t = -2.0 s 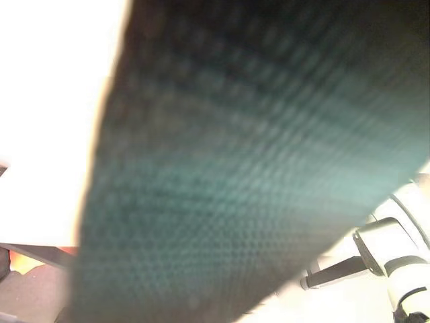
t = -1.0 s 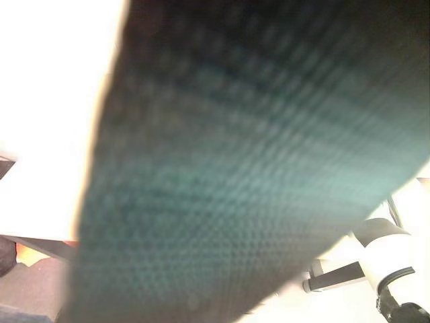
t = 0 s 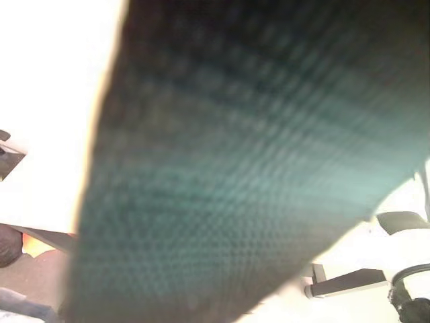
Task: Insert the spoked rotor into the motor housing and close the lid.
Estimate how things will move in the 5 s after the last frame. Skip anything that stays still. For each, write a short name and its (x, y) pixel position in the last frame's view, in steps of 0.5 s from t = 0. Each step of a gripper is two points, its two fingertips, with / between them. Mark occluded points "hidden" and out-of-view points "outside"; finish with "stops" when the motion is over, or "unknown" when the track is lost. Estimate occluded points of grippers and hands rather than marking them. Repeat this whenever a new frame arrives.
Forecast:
left gripper: (155, 128)/(185, 138) (144, 124)/(175, 135) (144, 128)/(175, 138) (141, 131)/(171, 141) (138, 131)/(168, 141) (138, 131)/(168, 141) (138, 131)/(168, 141) (139, 136)/(169, 146) (141, 141)/(171, 151) (141, 141)/(171, 151) (145, 141)/(175, 151)
right gripper: (329, 104)/(356, 94) (356, 131)/(383, 118) (339, 141)/(366, 128) (299, 155)/(326, 141) (269, 161)/(296, 145) (288, 170)/(315, 156) (284, 172)/(311, 158) (279, 169)/(305, 155) (273, 164)/(300, 151) (262, 161)/(289, 148) (264, 161)/(291, 148)

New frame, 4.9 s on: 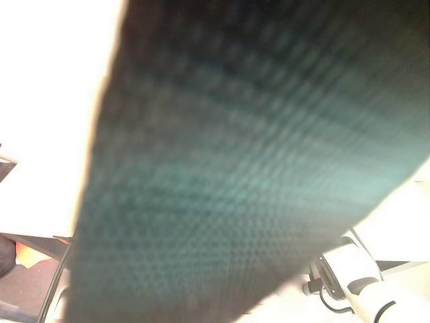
left gripper: (141, 141)/(171, 151) (161, 141)/(188, 151) (166, 141)/(193, 151) (168, 141)/(195, 151) (168, 141)/(195, 151) (170, 139)/(197, 149) stops
right gripper: (264, 161)/(291, 148) (265, 160)/(292, 147) (268, 162)/(295, 149) (269, 163)/(296, 149) (270, 163)/(297, 149) (297, 162)/(324, 148) (319, 156)/(346, 143) (322, 152)/(349, 141) (322, 150)/(349, 140) (317, 151)/(344, 141) (318, 151)/(345, 141)

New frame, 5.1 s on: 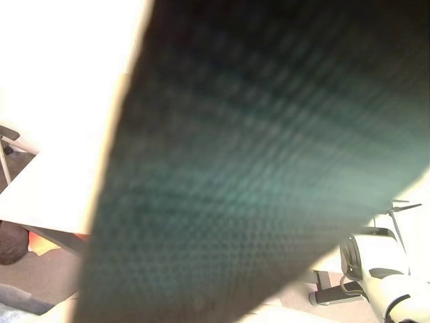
left gripper: (171, 138)/(198, 148) (171, 138)/(198, 148) (171, 138)/(198, 148) (166, 141)/(193, 151) (160, 144)/(187, 154) (155, 145)/(181, 155) stops
right gripper: (319, 151)/(346, 141) (326, 151)/(353, 141) (306, 155)/(333, 145) (280, 162)/(305, 149) (255, 169)/(277, 153) (239, 171)/(259, 154) (232, 172)/(252, 155) stops

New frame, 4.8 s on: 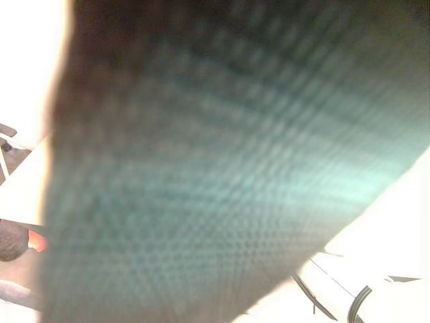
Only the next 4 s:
left gripper: (155, 145)/(181, 155) (155, 145)/(181, 155) (153, 143)/(179, 153) (139, 135)/(168, 143) (91, 107)/(123, 114) (96, 107)/(130, 114) (121, 121)/(155, 128) (124, 124)/(158, 131) (124, 124)/(158, 131)
right gripper: (228, 175)/(249, 158) (231, 173)/(251, 156) (234, 170)/(256, 153) (237, 166)/(261, 149) (241, 163)/(266, 146) (294, 141)/(323, 127) (324, 136)/(354, 123) (319, 145)/(349, 131) (318, 145)/(348, 131)

